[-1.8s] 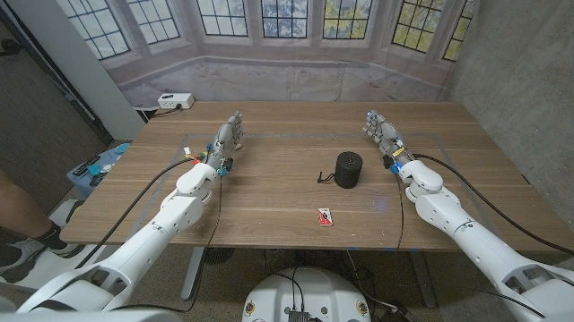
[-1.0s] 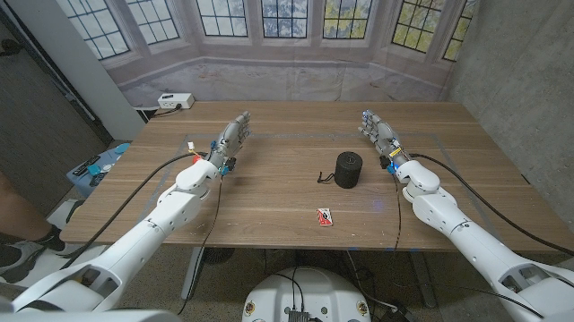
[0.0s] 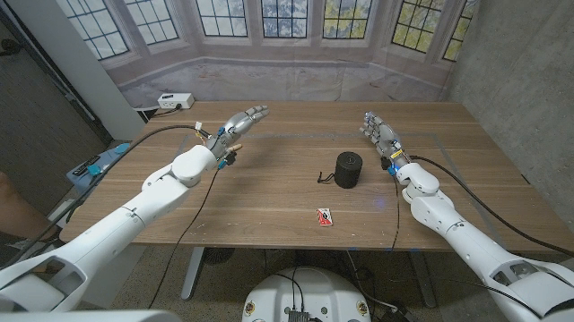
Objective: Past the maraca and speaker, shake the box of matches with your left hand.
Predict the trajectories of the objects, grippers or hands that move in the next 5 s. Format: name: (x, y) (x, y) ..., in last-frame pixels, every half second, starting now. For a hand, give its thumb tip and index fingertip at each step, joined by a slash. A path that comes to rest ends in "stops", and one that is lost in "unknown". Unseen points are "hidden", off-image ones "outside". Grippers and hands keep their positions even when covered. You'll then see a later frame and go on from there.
left robot hand: (254, 123)/(269, 112) (263, 121)/(281, 113) (284, 119)/(294, 110) (302, 123)/(308, 109) (309, 131)/(318, 116) (311, 138)/(325, 122) (313, 143)/(331, 128) (313, 148)/(335, 134) (313, 152)/(338, 139) (314, 158)/(341, 145) (314, 164)/(345, 154)
right robot hand: (361, 129)/(367, 115) (364, 127)/(370, 113) (367, 127)/(373, 112) (371, 128)/(378, 114) (374, 129)/(382, 115) (376, 129)/(384, 116) (377, 129)/(385, 116) (379, 130)/(387, 117) (381, 131)/(389, 118) (384, 132)/(392, 119) (387, 133)/(395, 120)

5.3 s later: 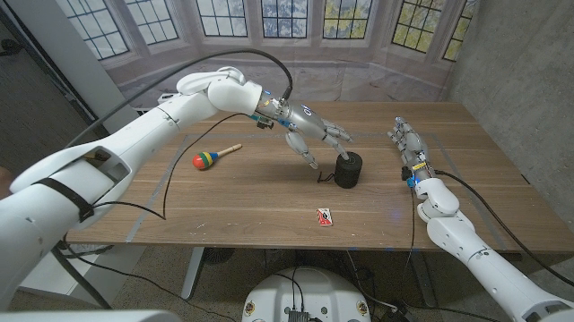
left robot hand: (317, 168)/(347, 159) (317, 177)/(349, 170) (316, 185)/(348, 179) (314, 188)/(347, 184) (313, 194)/(347, 192) (313, 200)/(346, 198) (313, 204)/(345, 204) (314, 208)/(344, 207) (315, 212)/(343, 211) (315, 214)/(342, 214) (314, 216)/(340, 216)
right robot hand: (388, 133)/(396, 120) (390, 133)/(399, 119) (392, 135)/(400, 121) (394, 136)/(402, 122) (396, 137)/(404, 124) (398, 140)/(407, 127) (400, 143)/(409, 130) (402, 145)/(411, 133) (405, 148)/(414, 136) (406, 150)/(415, 138) (407, 151)/(416, 140)

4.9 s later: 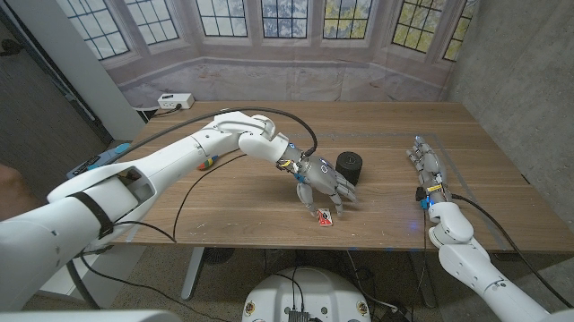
right robot hand: (407, 151)/(416, 140) (407, 152)/(417, 140) (409, 153)/(418, 142) (410, 155)/(420, 143) (411, 156)/(422, 145) (412, 158)/(422, 147) (413, 159)/(423, 148) (413, 160)/(424, 149) stops

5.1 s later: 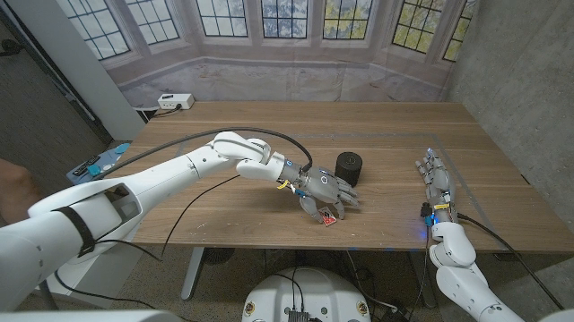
red and white matchbox: (327, 216) (327, 215) (326, 213) (324, 212) (324, 211) (326, 207) (330, 201) (333, 194) (336, 189) (338, 185) (339, 180)
left robot hand: (322, 222)/(342, 218) (322, 220)/(339, 216) (321, 218)/(333, 211) (319, 217)/(329, 209) (321, 217)/(329, 208) (322, 213)/(331, 204) (326, 206)/(334, 197) (330, 199)/(338, 190) (332, 194)/(339, 185) (334, 190)/(340, 180) (336, 185)/(342, 174)
right robot hand: (416, 162)/(427, 152) (417, 162)/(428, 152) (417, 162)/(430, 152) (418, 162)/(431, 152) (420, 164)/(432, 154) (419, 164)/(432, 154) (418, 163)/(430, 153) (417, 161)/(428, 151) (417, 158)/(427, 147) (415, 156)/(425, 145) (411, 152)/(420, 140)

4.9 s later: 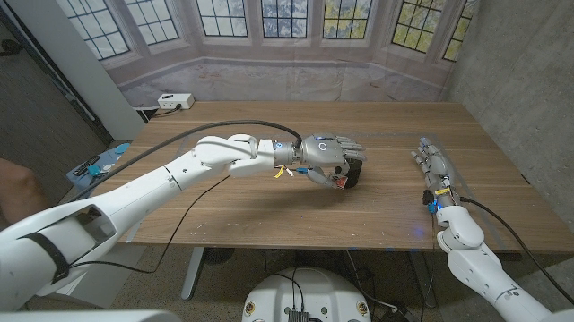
red and white matchbox: (339, 181) (341, 175) (342, 164) (343, 155) (343, 148) (343, 140) (341, 134) (338, 127) (334, 119) (332, 111) (327, 110)
left robot hand: (335, 186)/(342, 175) (337, 180)/(343, 169) (339, 170)/(344, 158) (340, 160)/(344, 149) (341, 153)/(344, 142) (342, 146)/(344, 135) (341, 140)/(341, 128) (339, 134)/(336, 121) (336, 125)/(331, 112) (330, 117)/(328, 105) (328, 113)/(324, 104)
right robot hand: (412, 152)/(421, 140) (407, 149)/(415, 138) (404, 146)/(412, 133) (402, 144)/(410, 130) (401, 142)/(408, 129) (400, 141)/(407, 128) (399, 140)/(404, 126) (395, 138)/(401, 124) (392, 135)/(398, 119) (390, 131)/(395, 115) (388, 131)/(392, 115)

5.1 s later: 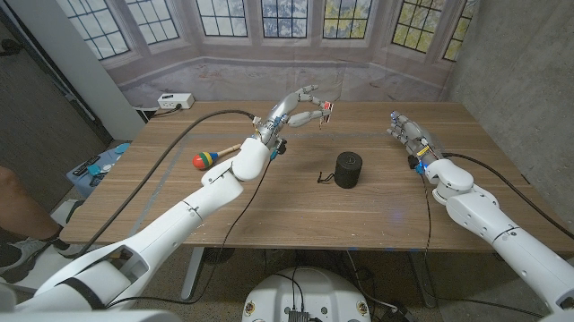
red and white matchbox: (326, 110) (325, 111) (326, 113) (328, 115) (330, 118) (338, 124) (345, 127) (346, 129) (337, 132) (325, 135) (313, 138)
left robot hand: (327, 112)/(323, 105) (326, 112)/(320, 106) (327, 114)/(320, 108) (328, 116)/(322, 110) (330, 118)/(323, 112) (338, 124)/(333, 117) (346, 127)/(341, 121) (347, 129)/(341, 123) (338, 131)/(332, 126) (325, 134)/(320, 129) (313, 137)/(307, 132)
right robot hand: (387, 131)/(392, 115) (386, 131)/(390, 115) (385, 131)/(388, 115) (383, 131)/(387, 115) (382, 131)/(386, 115) (381, 131)/(386, 115) (380, 131)/(385, 115) (379, 132)/(383, 116) stops

